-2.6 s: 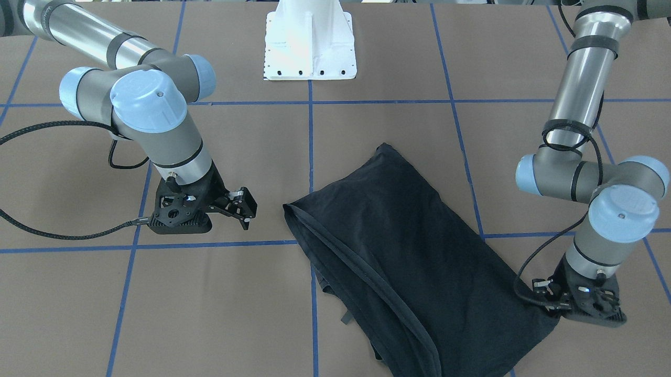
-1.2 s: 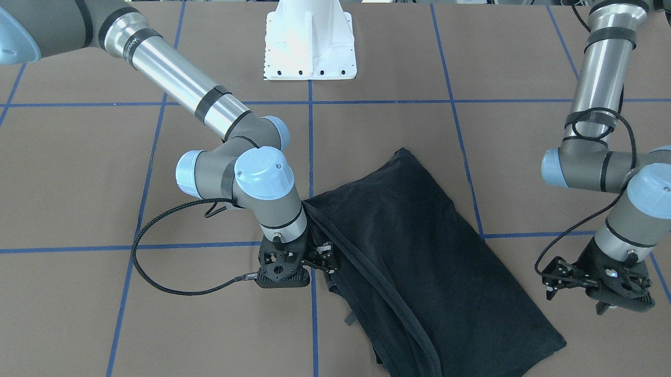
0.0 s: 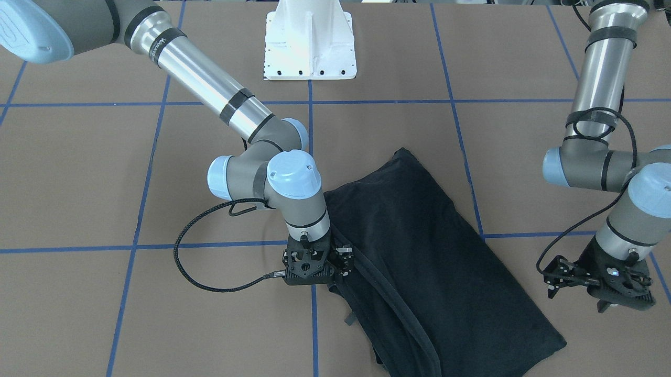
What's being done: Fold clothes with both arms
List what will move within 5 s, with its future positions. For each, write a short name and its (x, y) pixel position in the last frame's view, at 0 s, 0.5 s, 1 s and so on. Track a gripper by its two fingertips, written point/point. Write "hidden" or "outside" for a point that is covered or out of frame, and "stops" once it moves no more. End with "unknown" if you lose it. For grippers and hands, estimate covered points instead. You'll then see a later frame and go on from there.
black garment: (428, 281) (428, 281) (428, 281) (428, 281) (422, 277) (409, 268) (397, 259) (376, 249) (360, 243) stops
robot's right gripper: (342, 280)/(312, 282) (341, 279)/(316, 281) (342, 277)/(319, 279) (341, 277)/(326, 278) (339, 273)/(338, 273) (344, 261)/(343, 261) (318, 222)/(317, 222) (284, 194)/(283, 195) (281, 190)/(275, 191) (306, 180)/(272, 184) (309, 153)/(273, 159)

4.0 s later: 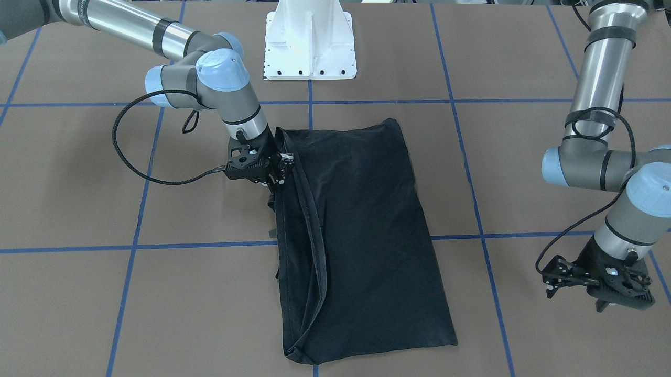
black garment: (360, 243) (360, 243) (360, 243) (360, 243) (360, 243) (360, 243) (356, 241) (344, 234) (339, 231) stops
robot's left gripper: (596, 309)/(550, 296) (596, 309)/(550, 296) (596, 308)/(550, 295) (596, 308)/(551, 296) (596, 308)/(550, 295) (596, 308)/(550, 295) (596, 308)/(550, 295) (596, 309)/(550, 296) (595, 309)/(549, 295) (575, 287)/(533, 276) (511, 218)/(476, 209)
robot's right gripper: (280, 190)/(276, 191) (304, 182)/(271, 186) (309, 155)/(274, 161) (300, 138)/(274, 145) (293, 142)/(280, 146) (289, 144)/(285, 146) (285, 144)/(285, 144) (258, 137)/(258, 137) (257, 131)/(253, 132) (265, 144)/(233, 150) (252, 159)/(211, 165)

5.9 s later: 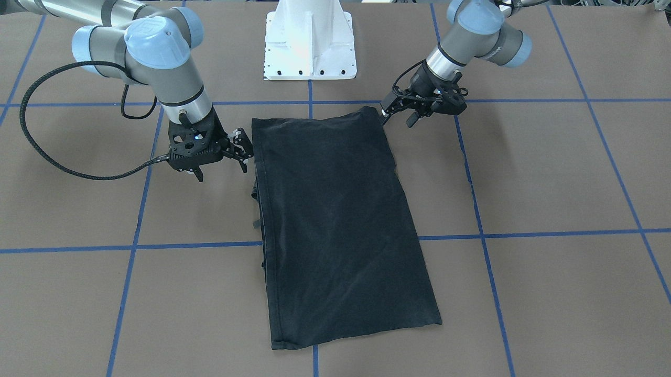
robot's left gripper: (406, 127)/(381, 124) (388, 120)/(364, 118) (378, 116)/(358, 115) (379, 117)/(359, 117) (373, 119)/(364, 119) stops
robot's right gripper: (244, 171)/(204, 179) (243, 172)/(203, 181) (244, 172)/(204, 181) (245, 171)/(205, 180) (245, 171)/(205, 180) (247, 175)/(208, 182) (271, 188)/(234, 193) (279, 188)/(248, 192) (277, 187)/(250, 190) (273, 188)/(253, 190) (265, 188)/(262, 188)

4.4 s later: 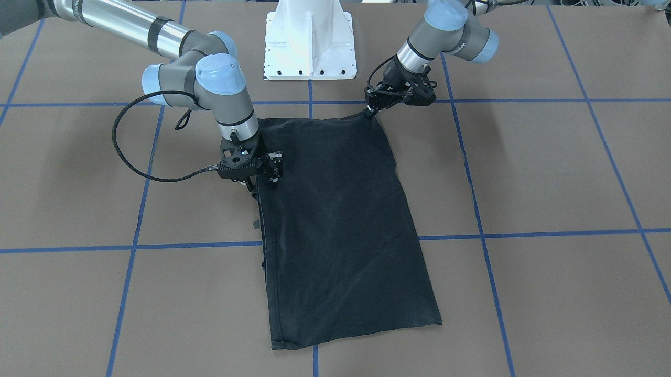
black garment: (338, 229) (338, 229) (329, 223) (316, 210) (304, 195) (298, 199) (295, 213) (293, 228) (289, 249) (284, 267) (279, 279)
robot's left gripper: (368, 118)/(367, 118) (368, 118)/(367, 118) (368, 117)/(367, 117) (369, 104)/(368, 104) (369, 85)/(368, 85) (367, 95)/(366, 95) (352, 126)/(351, 125) (354, 182)/(352, 182) (361, 245)/(360, 245) (367, 282)/(365, 282) (362, 310)/(361, 311)
robot's right gripper: (274, 188)/(252, 190) (266, 189)/(261, 189) (264, 177)/(262, 178) (256, 144)/(253, 144) (250, 127)/(248, 127) (248, 133)/(245, 133) (245, 157)/(243, 157) (252, 199)/(249, 200) (239, 228)/(236, 228) (237, 248)/(234, 248) (230, 259)/(227, 259)

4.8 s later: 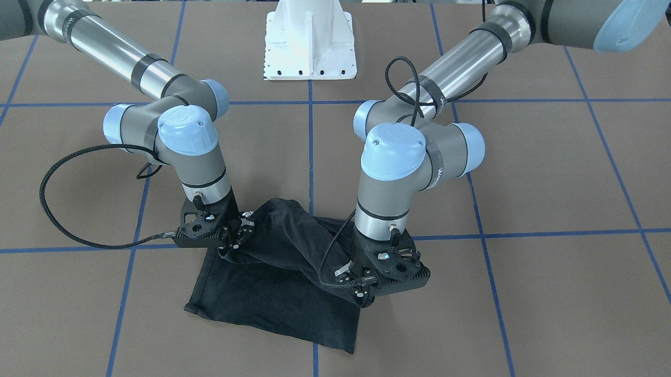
black garment: (282, 275) (275, 284) (268, 292) stops
robot's left gripper: (365, 300)/(364, 300) (353, 320)/(350, 321) (358, 318)/(327, 325) (402, 296)/(358, 293) (442, 286)/(401, 278) (448, 284)/(409, 277) (450, 284)/(410, 277) (449, 284)/(409, 276) (448, 283)/(408, 275) (447, 282)/(406, 274) (452, 275)/(412, 266)
robot's right gripper: (234, 254)/(231, 254) (220, 269)/(217, 269) (215, 288)/(204, 288) (242, 277)/(201, 281) (286, 246)/(243, 252) (305, 224)/(269, 228) (309, 228)/(286, 230) (311, 242)/(311, 242) (289, 272)/(289, 272) (263, 318)/(263, 318) (282, 358)/(282, 358)

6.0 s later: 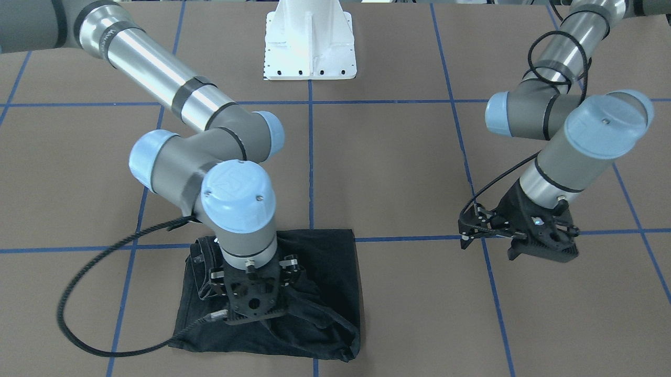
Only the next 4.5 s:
black garment: (270, 295) (270, 295) (270, 295) (270, 295) (270, 295) (271, 295) (271, 295) (271, 296) (266, 301) (260, 306)
robot's left gripper: (509, 255)/(465, 245) (583, 231)/(536, 218) (616, 225)/(568, 211) stops
robot's right gripper: (276, 288)/(243, 294) (211, 241)/(163, 250) (222, 233)/(175, 244) (256, 259)/(215, 276) (251, 262)/(223, 274) (236, 268)/(236, 268) (215, 291)/(215, 291) (195, 347)/(195, 348) (174, 371)/(154, 376) (221, 351)/(171, 365)

